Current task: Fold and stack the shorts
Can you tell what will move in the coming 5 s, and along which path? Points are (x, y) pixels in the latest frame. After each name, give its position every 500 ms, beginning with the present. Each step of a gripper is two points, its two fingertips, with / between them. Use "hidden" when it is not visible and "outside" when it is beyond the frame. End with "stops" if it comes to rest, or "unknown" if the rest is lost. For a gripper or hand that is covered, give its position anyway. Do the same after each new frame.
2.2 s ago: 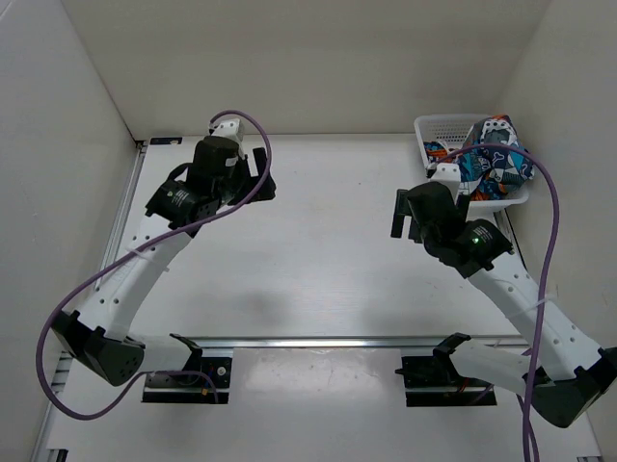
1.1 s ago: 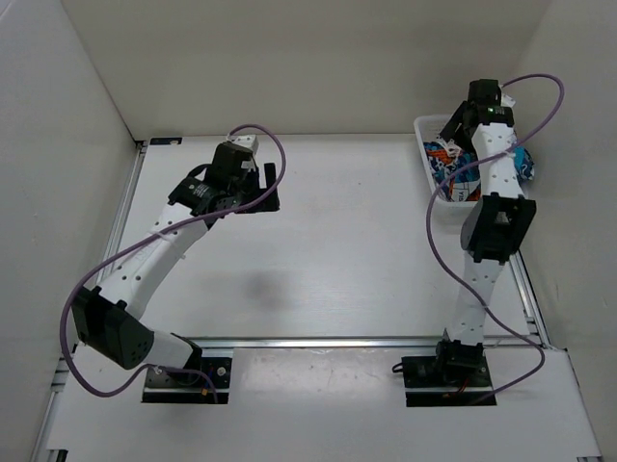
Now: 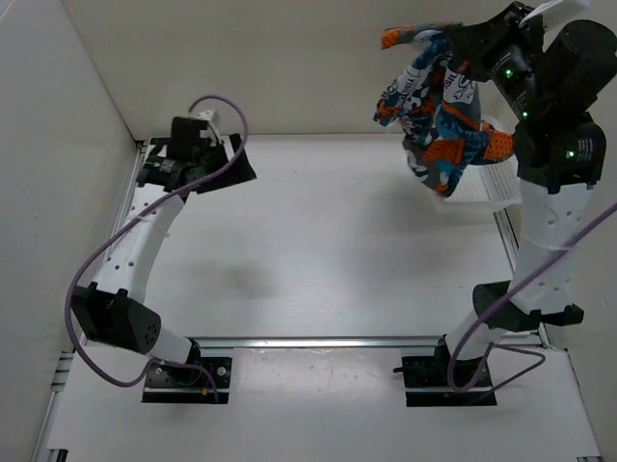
blue and orange patterned shorts: (439, 114) (332, 247) (316, 254) (313, 248) (308, 227) (324, 227) (333, 233) (331, 231) (331, 230) (334, 205) (326, 208)
robot's left gripper: (224, 183)/(254, 175) (170, 181)/(199, 164) (225, 234)/(251, 224) (273, 232)/(273, 232) (267, 201)/(267, 201) (261, 201)/(262, 201) (239, 210)/(257, 205) (222, 238)/(247, 222) (245, 219)/(247, 218) (255, 173)/(255, 173) (237, 235)/(265, 223)
robot's right gripper: (449, 30)/(449, 30) (301, 227)/(328, 221) (350, 247)/(382, 249) (357, 285)/(377, 297) (358, 215)/(358, 215) (382, 134)/(383, 134) (365, 184)/(379, 185) (303, 307)/(329, 292) (314, 280)/(315, 279) (351, 205)/(351, 205) (395, 236)/(408, 234)

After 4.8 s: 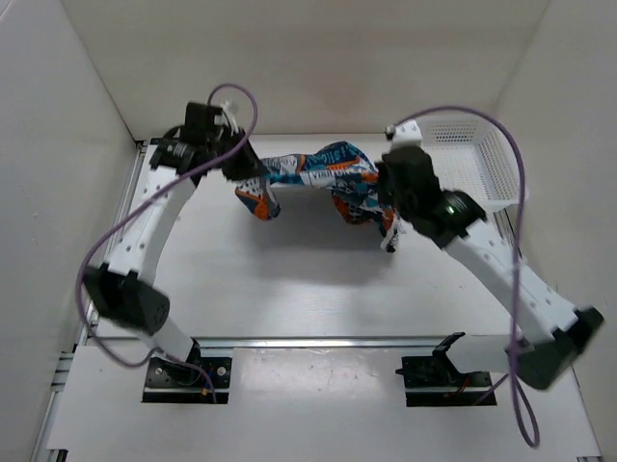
blue and orange patterned shorts: (326, 183) (326, 244) (326, 245) (329, 224) (330, 189) (323, 204) (326, 229) (326, 228) (328, 218) (319, 187) (284, 202)
robot's left gripper: (264, 173)/(268, 171) (226, 253)/(248, 242) (226, 287)/(249, 271) (245, 252)/(245, 252) (228, 128)/(228, 128) (226, 237)/(239, 230) (218, 240)/(231, 232) (228, 285)/(241, 276) (241, 270)/(241, 270) (207, 135)/(207, 135) (126, 134)/(126, 134)
robot's right gripper: (385, 182)/(385, 182) (386, 259)/(407, 261) (382, 291)/(402, 310) (391, 297)/(391, 297) (402, 135)/(402, 135) (394, 251)/(410, 259) (402, 244)/(422, 254) (393, 277)/(410, 290) (396, 270)/(396, 270) (411, 157)/(411, 157) (434, 194)/(434, 194)

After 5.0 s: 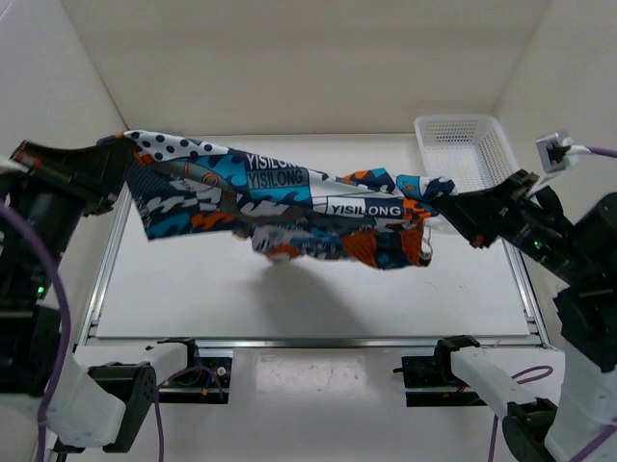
blue and orange patterned shorts: (284, 202) (284, 250) (300, 239) (301, 232) (305, 239) (323, 256) (326, 260) (322, 258) (312, 253) (306, 250) (304, 248)
robot's left gripper: (126, 134)/(126, 134) (184, 125)/(184, 125) (219, 153)/(219, 153) (216, 147)/(216, 147) (241, 207)/(241, 207) (274, 294)/(275, 294) (254, 288)/(271, 281) (259, 276)/(259, 276) (252, 235)/(252, 235) (241, 217)/(246, 216) (234, 222)/(238, 220)
robot's right gripper: (434, 194)/(434, 194) (400, 197)/(400, 197) (370, 181)/(370, 181) (371, 169)/(371, 169) (391, 191)/(391, 191) (412, 231)/(413, 231) (405, 218)/(423, 225) (388, 236)/(391, 237) (357, 262)/(378, 267) (387, 241)/(415, 254) (381, 261)/(399, 275)

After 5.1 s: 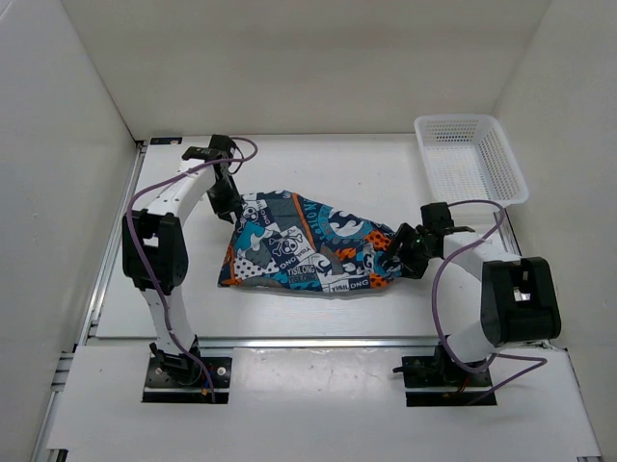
blue and orange patterned shorts: (304, 248) (309, 240) (332, 229) (331, 225) (335, 237) (338, 251) (328, 253) (318, 258) stops
robot's left gripper: (233, 222)/(238, 220) (226, 228)/(230, 226) (252, 235)/(252, 235) (270, 236)/(270, 236) (287, 285)/(287, 285) (267, 261)/(267, 261) (273, 253)/(273, 253) (269, 251)/(269, 251) (258, 232)/(261, 231) (280, 248)/(309, 245) (294, 254)/(295, 254)
robot's right gripper: (379, 261)/(396, 273) (395, 263)/(395, 263) (421, 220)/(421, 220) (402, 208)/(402, 208) (414, 216)/(415, 217) (408, 214)/(409, 214) (361, 217)/(361, 217) (302, 247)/(314, 239) (334, 227)/(356, 224) (354, 245)/(382, 244) (359, 241)/(388, 241)

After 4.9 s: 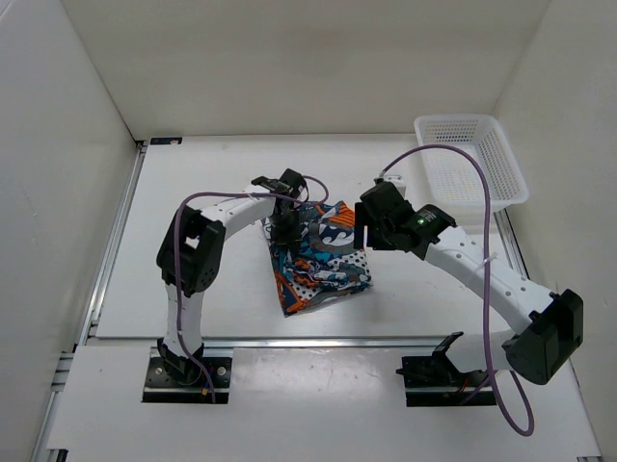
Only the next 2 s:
blue and orange patterned shorts: (318, 258) (304, 255) (299, 256) stops
robot's left gripper: (291, 255)/(297, 254) (288, 242)/(289, 241) (257, 249)/(282, 242) (277, 249)/(277, 249) (254, 197)/(284, 191)
robot's right gripper: (359, 240)/(388, 241) (361, 240)/(391, 241) (358, 249)/(370, 248) (338, 271)/(338, 271) (364, 212)/(400, 216)

